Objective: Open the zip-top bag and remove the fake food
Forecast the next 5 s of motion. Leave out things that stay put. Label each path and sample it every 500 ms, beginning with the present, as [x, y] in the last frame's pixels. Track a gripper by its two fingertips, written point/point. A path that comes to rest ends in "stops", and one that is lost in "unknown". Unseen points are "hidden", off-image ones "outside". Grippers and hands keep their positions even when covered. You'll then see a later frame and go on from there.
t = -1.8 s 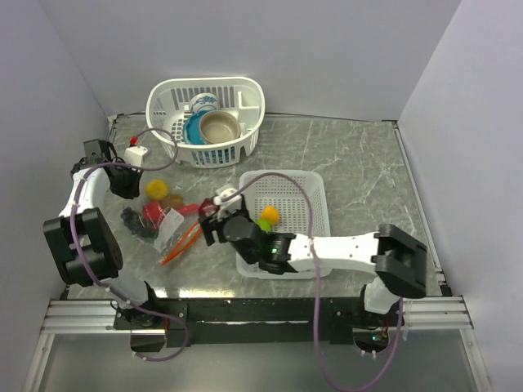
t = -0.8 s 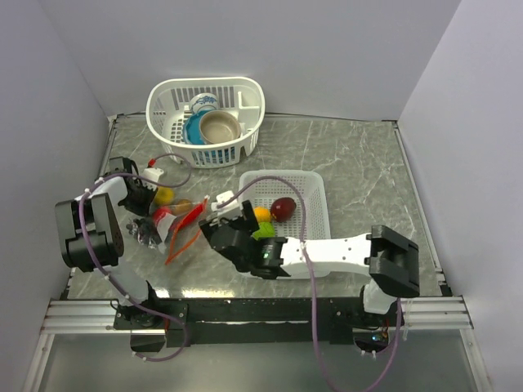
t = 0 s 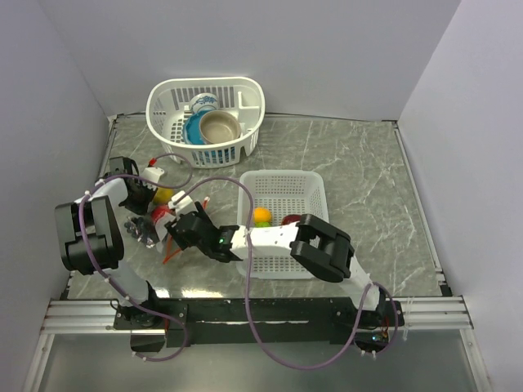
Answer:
clear zip-top bag with orange zipper: [164, 220] [163, 220] [165, 222] [169, 225] [172, 227] [172, 227] [175, 230] [175, 230] [170, 229] [168, 228] [166, 226]
red chili pepper: hidden hidden hidden [200, 243] [200, 245] [209, 238] [243, 219] [272, 211] stops
red tomato: [161, 216] [160, 218] [163, 220] [169, 221] [172, 222] [170, 223] [169, 224] [169, 225] [168, 225] stops
yellow-green citrus fruit: [163, 195] [164, 195] [166, 196] [169, 199] [172, 200] [172, 201] [172, 202] [172, 203] [168, 203] [168, 203] hidden
bunch of dark grapes: [142, 230] [142, 231] [145, 233] [148, 236] [151, 238] [152, 238] [154, 239] [154, 240] [150, 240] [149, 239] [145, 238]
robot's left gripper: [146, 212]/[146, 212] [147, 214]/[147, 214] [150, 215]/[150, 215] [151, 212]/[151, 212] [151, 213]/[151, 213] [150, 212]/[150, 212] [155, 207]/[155, 207] [156, 217]/[156, 217] [151, 222]/[151, 222] stops
robot's right gripper: [178, 232]/[195, 220] [168, 231]/[186, 211] [172, 231]/[188, 211] [184, 245]/[194, 231] [197, 250]/[203, 243] [204, 251]/[208, 245] [245, 226]/[252, 221] [266, 213]/[293, 207] [207, 234]/[223, 224] [183, 243]/[197, 230] [179, 246]/[198, 228]

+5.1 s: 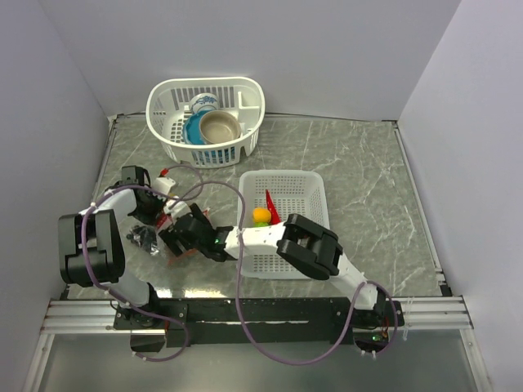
clear zip-top bag with orange zipper: [165, 225] [163, 223] [162, 221] [170, 225] [170, 225] [175, 226] [173, 226] [171, 195] [174, 180] [170, 177] [164, 169]
red tomato: [164, 222] hidden hidden hidden [203, 204] hidden [263, 199] stops
brown kiwi: hidden hidden hidden hidden [186, 207] [189, 207] [190, 207] [193, 205] [199, 207] hidden hidden
yellow-green citrus fruit: hidden hidden hidden [175, 209] [169, 205] [165, 203] [166, 202] [176, 192] [177, 183] [180, 172] [181, 173]
bunch of dark grapes: [144, 238] [143, 235] [141, 232] [152, 241] [154, 243] [155, 241] [154, 241] [157, 201] hidden hidden [158, 174]
robot's left gripper: [154, 222]/[154, 222] [157, 223]/[157, 223] [164, 223]/[164, 223] [166, 227]/[166, 227] [155, 225]/[155, 225] [154, 218]/[154, 218] [156, 220]/[156, 220] [155, 176]/[155, 176] [165, 208]/[165, 208] [155, 208]/[155, 208] [157, 162]/[157, 162]
robot's right gripper: [172, 241]/[192, 223] [155, 229]/[177, 213] [156, 231]/[177, 216] [181, 239]/[196, 228] [194, 225]/[211, 214] [249, 203]/[268, 200] [219, 215]/[245, 203] [210, 228]/[232, 214] [208, 230]/[231, 216] [194, 213]/[219, 202] [191, 213]/[215, 203]

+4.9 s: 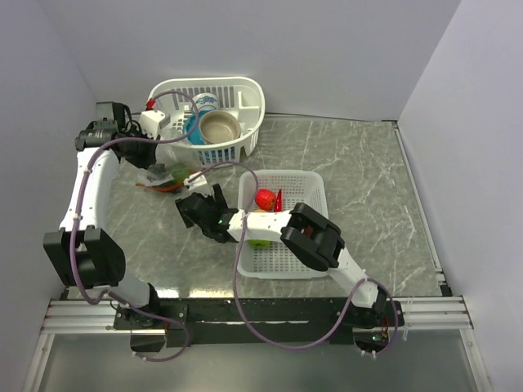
clear zip-top bag with orange zipper: [165, 169] [160, 170] [163, 183] [148, 178] [120, 175] [103, 193] [100, 194] [98, 191] [98, 190] [102, 188] [111, 185]
brown kiwi: hidden hidden hidden [243, 176] hidden hidden hidden [306, 207] hidden hidden hidden
yellow-green citrus fruit: [181, 172] [180, 180] hidden [181, 182] [180, 182] [180, 181] [180, 181] [180, 181] [180, 181] [179, 182] [183, 184]
bunch of dark grapes: [158, 172] [161, 188] [153, 181] [152, 181] [155, 184] [156, 185] [156, 185] [156, 185] [156, 185] [159, 186] [165, 193]
bright green apple: [260, 237] [260, 237] [260, 237] [277, 241] stops
small orange fruit: [261, 217] [261, 217] [261, 217] hidden hidden hidden [270, 223] hidden [270, 223] stops
shallow white perforated basket: [284, 224] [284, 224] [284, 224] [294, 226] stops
robot's left gripper: [156, 162]/[156, 162] [153, 165]/[153, 165] [144, 155]/[144, 155] [126, 156]/[126, 156] [89, 141]/[89, 141] [85, 176]/[118, 183] [115, 137]/[145, 146] [145, 162]/[168, 160] [133, 176]/[155, 173] [143, 173]/[166, 171] [163, 179]/[175, 179]
robot's right gripper: [191, 212]/[215, 202] [194, 213]/[215, 204] [201, 211]/[216, 204] [233, 185]/[251, 182] [263, 199]/[281, 199] [268, 202]/[294, 204] [258, 186]/[285, 188] [209, 174]/[238, 169] [178, 182]/[203, 174] [183, 178]/[208, 171] [180, 176]/[205, 170]

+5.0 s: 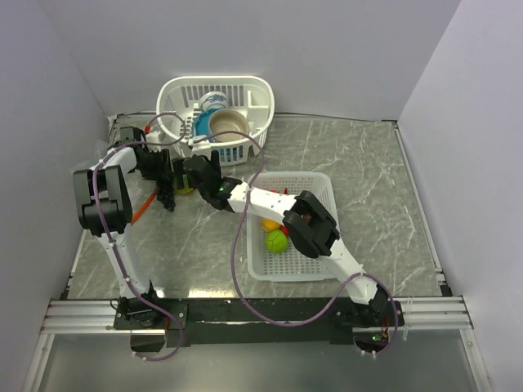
clear zip-top bag with orange zipper: [112, 185] [119, 193] [124, 195] [126, 196] stops
dark red apple: hidden [306, 229] [306, 229] [306, 231] hidden [335, 231] [335, 231] [335, 231] hidden [334, 233] [334, 233]
red chili pepper: [285, 212] [285, 212] [285, 212] [293, 214] [324, 213] stops
red tomato: [272, 199] [272, 199] [272, 199] [284, 198] hidden [324, 197] [324, 197] [324, 197] hidden hidden hidden
yellow-green citrus fruit: [184, 185] hidden hidden [208, 189] [208, 179] hidden hidden [203, 180] [218, 187] [237, 193] [237, 194]
bunch of dark grapes: [166, 194] [173, 209] [176, 214] [178, 210] [179, 210] [179, 210] [181, 212] [173, 200] [169, 177] [222, 182] [250, 180]
bright green apple: [276, 242] [276, 242] [276, 242] [278, 241] [297, 233] [296, 231] hidden hidden [299, 234] stops
small orange fruit: [270, 223] [270, 223] [270, 223] [277, 221] hidden [307, 214] stops
shallow white perforated basket: [294, 226] [294, 226] [294, 226] [300, 226] [314, 224] stops
robot's left gripper: [164, 180]/[176, 179] [183, 196]/[192, 199] [168, 193]/[185, 201] [156, 191]/[176, 196] [164, 204]/[182, 208] [167, 210]/[186, 217] [172, 212]/[178, 214] [165, 194]/[167, 194] [160, 168]/[162, 169] [211, 171]/[212, 172] [238, 165]/[239, 167]
robot's right gripper: [180, 175]/[205, 169] [189, 185]/[214, 180] [186, 191]/[211, 186] [207, 196]/[232, 195] [211, 179]/[235, 181] [196, 174]/[221, 174] [197, 176]/[221, 176] [196, 177]/[214, 178] [211, 183]/[229, 184] [267, 157]/[267, 157] [302, 184]/[306, 186]

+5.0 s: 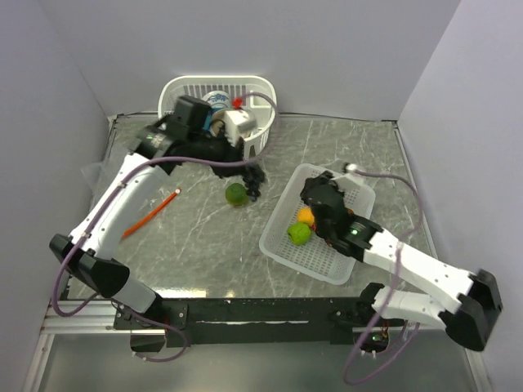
dark red apple: [334, 233] [335, 233] [335, 232] [334, 232] [334, 232] [334, 232] [334, 232] [334, 232] [331, 234] [312, 238] [310, 238]
red chili pepper: [328, 214] [327, 214] [327, 214] [327, 214] [327, 214] [327, 214] [328, 213] [328, 214] [324, 215] [307, 218] [305, 219]
red tomato: hidden [324, 197] [324, 197] [324, 197] [324, 197] [324, 197] [324, 197] [324, 197] [319, 197] [304, 201] [303, 201]
brown kiwi: [343, 215] hidden hidden hidden hidden [343, 215] [343, 215] [343, 215] hidden [323, 220] hidden
yellow-green citrus fruit: [237, 194] [237, 194] [237, 194] [237, 194] [237, 194] [260, 184] [282, 207] [293, 211] [293, 210] [274, 214] [272, 213]
bunch of dark grapes: [253, 180] [282, 223] [292, 238] [292, 238] [292, 238] [292, 238] [292, 238] [292, 239] [286, 239] [266, 242] [264, 241]
bright green apple: [299, 234] [311, 241] [319, 254] [319, 254] [319, 252] [319, 252] [319, 252] [319, 252] [312, 252] [290, 258] [284, 259]
small orange fruit: [306, 216] [308, 214] [310, 212] [310, 212] [310, 212] [310, 212] [310, 212] [312, 212] [312, 212] [296, 216] [294, 216]
shallow white perforated basket: [317, 224] [317, 224] [317, 224] [317, 224] [317, 224] [317, 224] [317, 224] [317, 224] [311, 224] [291, 228] [290, 228]
robot's left gripper: [247, 171]/[248, 172] [268, 190]/[280, 211] [216, 181]/[235, 196] [228, 182]/[245, 195] [231, 193]/[244, 204] [259, 181]/[269, 195] [277, 203]/[285, 219] [273, 206]/[282, 228] [258, 213]/[270, 234] [227, 216]/[241, 236] [205, 157]/[229, 175]
robot's right gripper: [308, 179]/[313, 182] [339, 170]/[347, 180] [331, 169]/[345, 183] [325, 165]/[346, 183] [328, 166]/[350, 184] [334, 170]/[355, 189] [352, 173]/[371, 195] [346, 176]/[366, 197] [343, 181]/[364, 201] [329, 182]/[352, 200] [289, 181]/[318, 187]

